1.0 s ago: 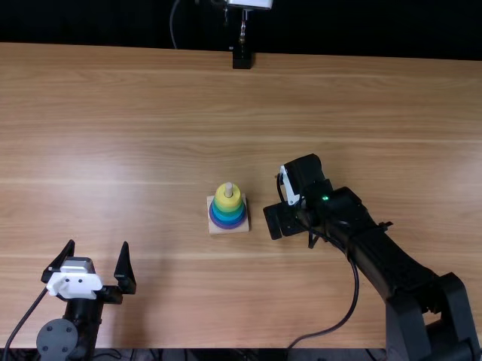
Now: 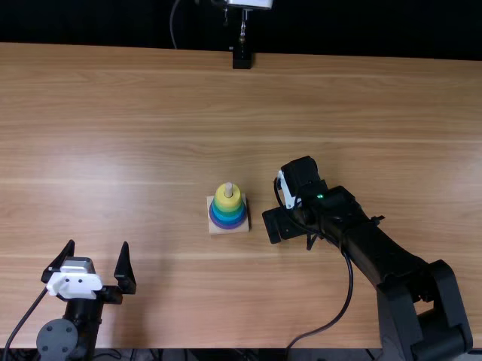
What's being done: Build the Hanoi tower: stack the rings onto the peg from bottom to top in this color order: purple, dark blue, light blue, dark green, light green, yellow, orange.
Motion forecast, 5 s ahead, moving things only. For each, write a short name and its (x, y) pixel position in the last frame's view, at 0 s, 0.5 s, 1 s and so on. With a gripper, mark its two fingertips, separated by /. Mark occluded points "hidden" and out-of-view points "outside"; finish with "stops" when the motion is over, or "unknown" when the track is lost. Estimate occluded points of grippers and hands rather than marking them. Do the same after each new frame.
robot's right gripper: (269, 226)/(308, 213) (279, 222)/(298, 216) (275, 200)/(294, 194) (267, 178)/(288, 170) (235, 177)/(256, 165) (222, 186)/(242, 173) (220, 186)/(239, 173) (215, 189)/(235, 175) (214, 191)/(233, 178) (204, 188)/(235, 168) (198, 133)/(239, 112)

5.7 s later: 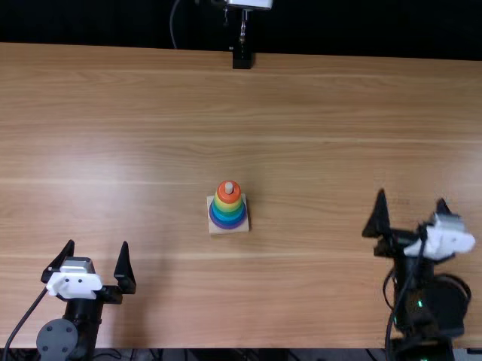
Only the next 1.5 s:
robot's right gripper: (383, 191)/(440, 199) (376, 235)/(431, 242) (366, 242)/(418, 247) (366, 242)/(418, 247)

